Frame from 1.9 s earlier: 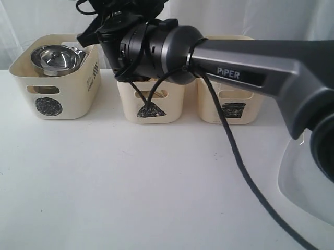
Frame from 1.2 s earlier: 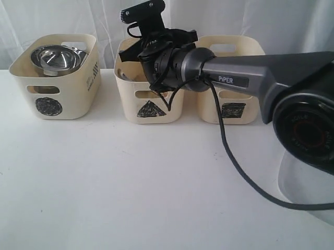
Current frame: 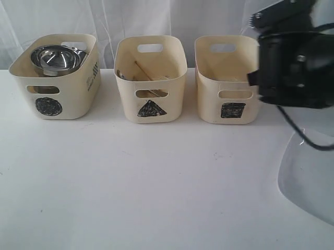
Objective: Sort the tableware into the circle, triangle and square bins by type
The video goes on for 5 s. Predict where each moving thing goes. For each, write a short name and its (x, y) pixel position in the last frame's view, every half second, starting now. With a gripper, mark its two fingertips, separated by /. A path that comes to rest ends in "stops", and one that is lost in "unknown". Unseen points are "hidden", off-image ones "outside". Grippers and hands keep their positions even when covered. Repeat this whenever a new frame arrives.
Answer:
robot's right gripper: (298, 68)/(321, 63) outside outside outside outside outside outside outside outside outside outside

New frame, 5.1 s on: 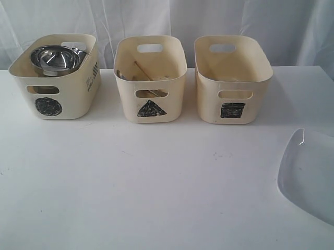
white square plate: (328, 176) (326, 176) (317, 168) (306, 156) (309, 140) (321, 111) (333, 82) (303, 17) (268, 4) (252, 23) (252, 40)

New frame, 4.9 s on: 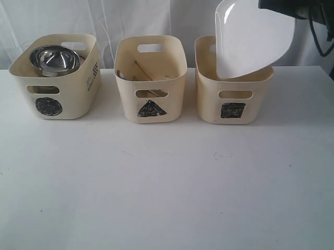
white square plate: (254, 33) (245, 65) (241, 67) stops

